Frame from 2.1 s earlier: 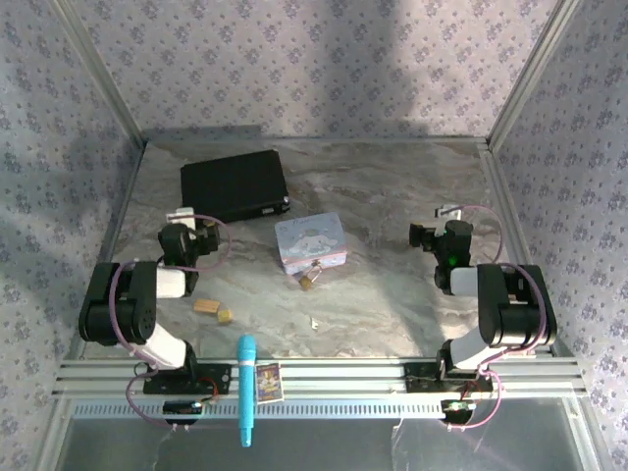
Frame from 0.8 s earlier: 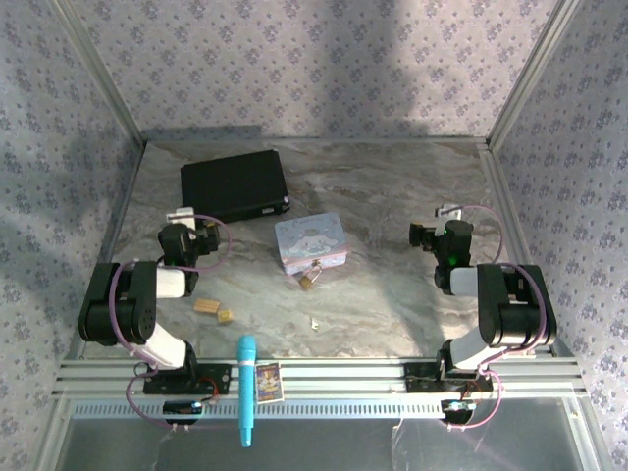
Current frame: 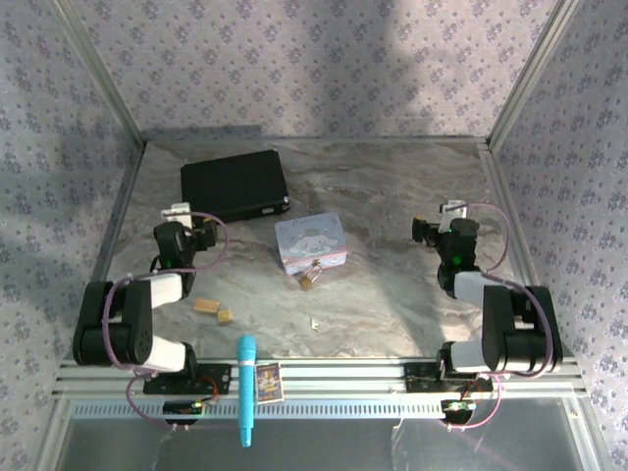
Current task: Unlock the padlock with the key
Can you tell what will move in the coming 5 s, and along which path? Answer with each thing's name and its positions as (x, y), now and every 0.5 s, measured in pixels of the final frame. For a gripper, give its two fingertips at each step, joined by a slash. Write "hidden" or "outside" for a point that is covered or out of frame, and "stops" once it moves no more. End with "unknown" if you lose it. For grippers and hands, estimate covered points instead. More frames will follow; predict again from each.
small silver key: (314, 323) (314, 323) (314, 323) (314, 323) hidden hidden (318, 317) (310, 311) (297, 301) (294, 295) (297, 290)
robot's left gripper: (172, 225)/(206, 221) (170, 215)/(199, 199) (247, 248)/(272, 236) (273, 282)/(295, 273) (270, 293)/(292, 283) (269, 294)/(291, 284) (276, 297)/(292, 289) (282, 309)/(292, 286) (292, 305)/(296, 277) (297, 292)/(297, 284) (294, 289)/(294, 289)
robot's right gripper: (422, 218)/(456, 220) (424, 196)/(457, 203) (349, 268)/(374, 264) (325, 319)/(339, 315) (312, 329)/(323, 325) (315, 328)/(321, 326) (319, 321)/(319, 321) (315, 302)/(316, 302) (294, 296)/(294, 296) (294, 298)/(295, 298) (300, 296)/(300, 296)

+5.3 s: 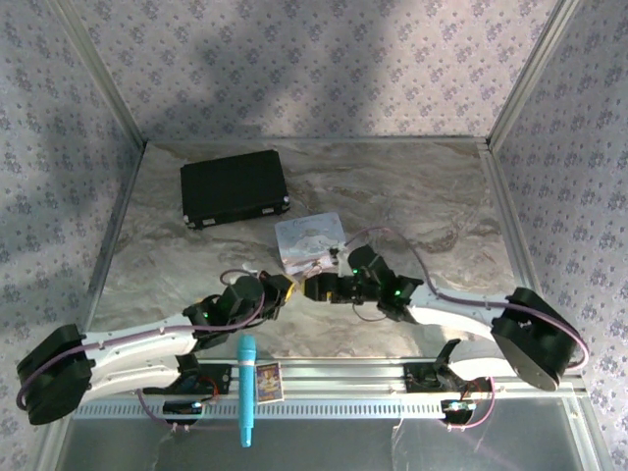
small silver key: (299, 287) (297, 243) (295, 240) (296, 241) (291, 248) (287, 247) (282, 245) (279, 244) (283, 243) (286, 242) (298, 248)
robot's left gripper: (292, 282)/(292, 282) (296, 237)/(296, 237) (296, 231)/(296, 231) (287, 233)/(293, 229) (288, 240)/(292, 237) (290, 238)/(290, 238) (282, 233)/(282, 233) (279, 230)/(279, 230) (279, 230)/(279, 230) (281, 234)/(281, 233) (266, 246)/(277, 233)
robot's right gripper: (302, 288)/(314, 289) (301, 245)/(306, 246) (296, 243)/(296, 243) (299, 244)/(299, 244) (294, 252)/(294, 252) (291, 250)/(295, 252) (288, 241)/(290, 244) (282, 246)/(283, 249) (279, 245)/(280, 246) (286, 246)/(286, 247) (301, 247)/(302, 247)

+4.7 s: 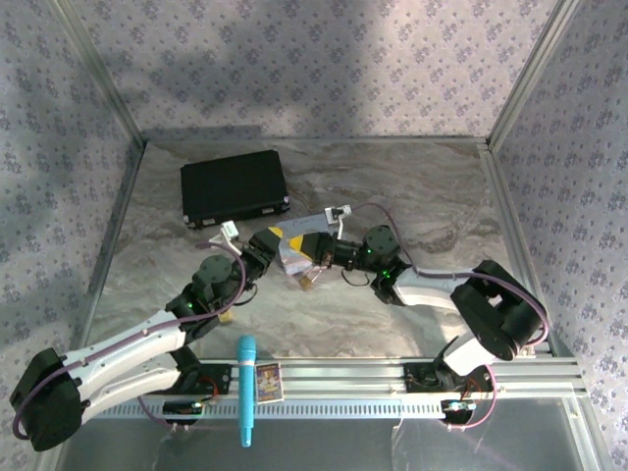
small silver key: (287, 241) (305, 252) (323, 262) (338, 272) (341, 275) (343, 279) (339, 284) (331, 286) (325, 286) stops
robot's left gripper: (276, 238)/(280, 231) (270, 243)/(285, 233) (297, 271)/(316, 270) (306, 273)/(324, 272) (310, 278)/(325, 278) (309, 280)/(319, 279) (314, 281)/(317, 280) (309, 279)/(312, 277) (311, 277)/(312, 274) stops
robot's right gripper: (291, 242)/(291, 242) (315, 255)/(315, 255) (338, 270)/(338, 270) (344, 275)/(344, 275) (348, 279)/(349, 279) (350, 283)/(351, 283) (344, 284)/(345, 284) (335, 288)/(335, 288) (331, 290)/(331, 290) (326, 288)/(326, 288) (324, 285)/(324, 285)

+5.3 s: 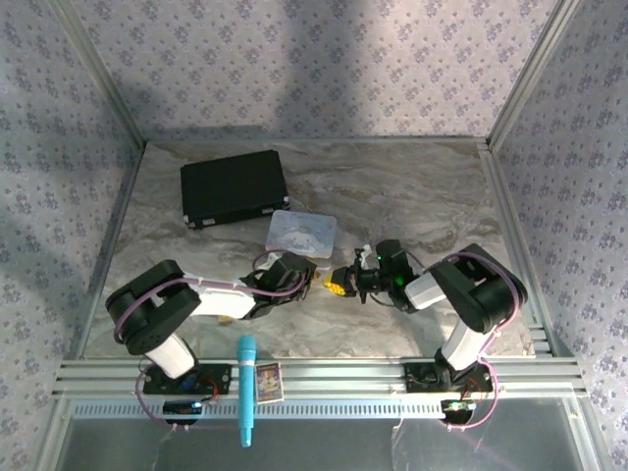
light blue and pink tin box: (301, 239) (303, 237) (305, 235) (307, 234) (308, 233) (308, 233) (309, 231) (310, 229) stops
brass padlock: (311, 274) (313, 270) (315, 267) (316, 265) (318, 264) (317, 263) (318, 260) (320, 258) stops
small silver key: (323, 281) (325, 276) (327, 273) (329, 271) (330, 270) (329, 269) (330, 266) (331, 264) stops
robot's left gripper: (314, 271)/(315, 268) (317, 267)/(318, 263) (320, 263)/(321, 260) (322, 262)/(323, 259) (323, 262)/(324, 259) (321, 261)/(322, 258) (324, 259)/(325, 256) (325, 256)/(326, 253) (323, 258)/(324, 256) (325, 258)/(326, 256) (327, 254)/(328, 252)
robot's right gripper: (324, 282)/(324, 282) (327, 278)/(327, 278) (330, 275)/(330, 275) (333, 271)/(333, 271) (333, 271)/(333, 272) (330, 270)/(330, 270) (333, 268)/(333, 268) (333, 265)/(333, 266) (331, 267)/(331, 267) (333, 267)/(333, 267) (335, 264)/(335, 264)

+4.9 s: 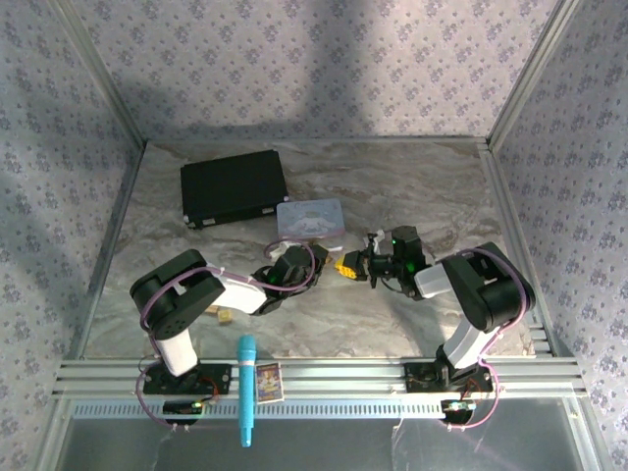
light blue and pink tin box: (311, 227) (311, 226) (312, 226) (313, 226) (313, 226) (313, 229) (314, 232) (313, 233) (313, 235) (316, 238) (319, 240)
brass padlock: (323, 256) (323, 255) (324, 253) (324, 253) (324, 253) (324, 257) (322, 261) (320, 263) (321, 265) (324, 268) (328, 272)
small silver key: (334, 262) (333, 261) (336, 260) (336, 259) (335, 258) (335, 263) (335, 266) (333, 267) (329, 268) (332, 272) (336, 278)
robot's left gripper: (327, 255)/(328, 252) (328, 252)/(329, 249) (331, 251)/(332, 248) (332, 251)/(332, 248) (330, 250)/(330, 247) (329, 256)/(330, 253) (329, 260)/(330, 257) (324, 260)/(325, 257) (323, 263)/(324, 260) (323, 265)/(324, 262) (334, 273)/(334, 270)
robot's right gripper: (335, 265)/(335, 265) (335, 264)/(335, 264) (338, 263)/(338, 263) (338, 262)/(338, 262) (336, 260)/(336, 260) (340, 265)/(341, 265) (340, 269)/(340, 269) (335, 268)/(335, 268) (330, 270)/(330, 270) (328, 269)/(329, 271) (345, 278)/(353, 285)

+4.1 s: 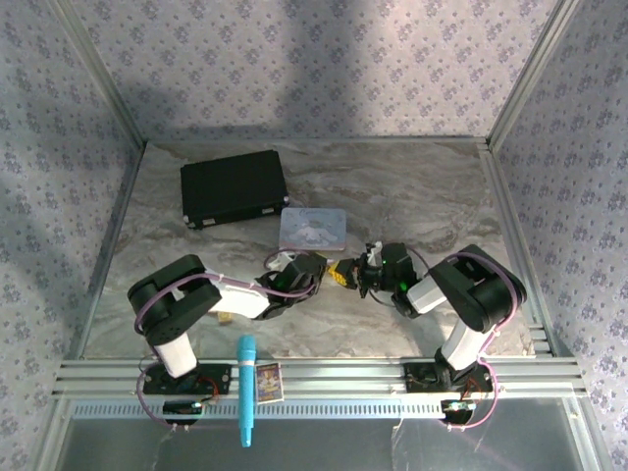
light blue and pink tin box: (313, 235) (316, 238) (320, 241) (322, 243) (322, 244) (323, 245) (323, 245) (324, 243) (325, 244) (325, 244) (322, 239)
brass padlock: (321, 265) (325, 269) (328, 273) (330, 276) (330, 278) (329, 279) (329, 280) (330, 277) (331, 278) (331, 279) (323, 283)
small silver key: (329, 268) (333, 274) (337, 279) (339, 283) (339, 285) (338, 287) (338, 287) (340, 283) (341, 285) (339, 288) (327, 293)
robot's left gripper: (324, 264)/(325, 261) (324, 265)/(325, 262) (334, 274)/(335, 271) (334, 276)/(335, 273) (332, 277)/(333, 274) (334, 278)/(335, 275) (333, 278)/(335, 275) (335, 275)/(336, 272) (336, 275)/(337, 272) (335, 280)/(337, 277) (322, 276)/(325, 273)
robot's right gripper: (329, 270)/(329, 270) (329, 269)/(332, 276) (351, 278)/(363, 284) (349, 283)/(355, 281) (340, 285)/(345, 282) (340, 289)/(349, 281) (337, 289)/(341, 284) (340, 283)/(341, 282) (343, 279)/(348, 279) (353, 256)/(367, 260) (345, 239)/(358, 243)

